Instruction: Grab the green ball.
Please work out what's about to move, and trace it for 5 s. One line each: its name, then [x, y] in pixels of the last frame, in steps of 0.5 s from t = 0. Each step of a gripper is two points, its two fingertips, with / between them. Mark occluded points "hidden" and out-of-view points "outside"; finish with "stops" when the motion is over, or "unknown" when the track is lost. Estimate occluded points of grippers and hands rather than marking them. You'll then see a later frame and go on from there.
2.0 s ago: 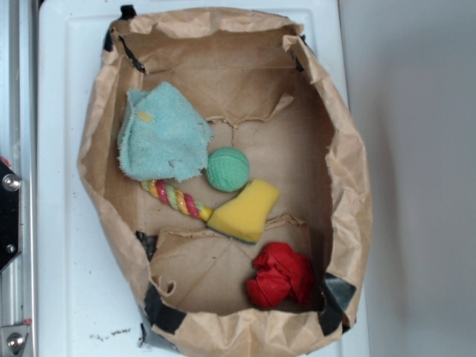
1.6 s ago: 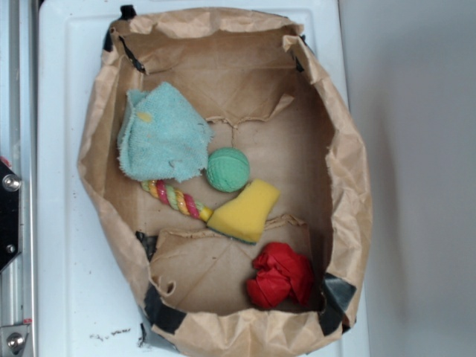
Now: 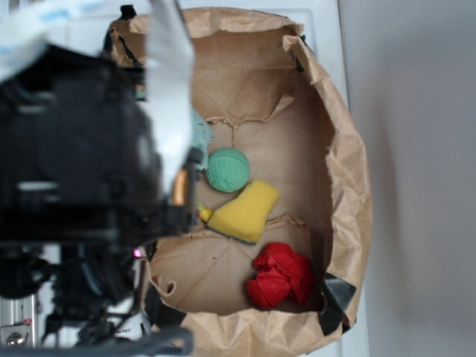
robot's right gripper: [184, 138]/[179, 248] [237, 108]/[226, 197] [257, 119]/[243, 197] [263, 143]/[248, 218] [271, 139]/[256, 213] [271, 140]/[256, 213] [282, 152]/[256, 219] [279, 154]/[246, 216] [284, 131]/[253, 193] [290, 118]/[260, 179] [261, 122]/[229, 179]

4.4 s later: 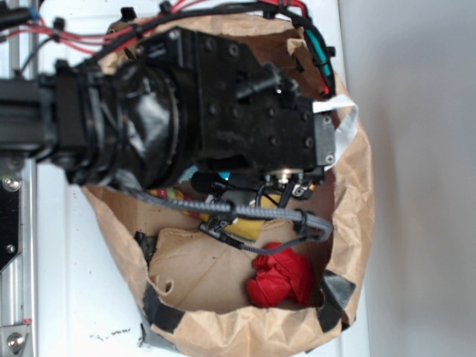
robot's right gripper: [290, 120]/[260, 181] [270, 120]/[239, 177] [241, 130]/[207, 185] [244, 134]/[210, 190] [255, 139]/[221, 196] [268, 137]/[235, 196] [270, 142]/[236, 200] [267, 147]/[233, 205] [263, 156]/[228, 212] [257, 168]/[222, 223] [268, 165]/[236, 222]

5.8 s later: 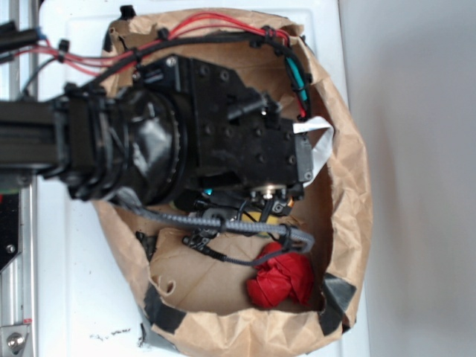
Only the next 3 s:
green ball: hidden hidden [225, 170] [236, 127] [231, 96] [222, 79] hidden
robot's right gripper: [271, 169]/[243, 219] [267, 179]/[249, 211] [261, 170]/[247, 198] [269, 97]/[269, 132] [272, 22]/[280, 62] [253, 67]/[257, 112] [249, 144]/[243, 192]

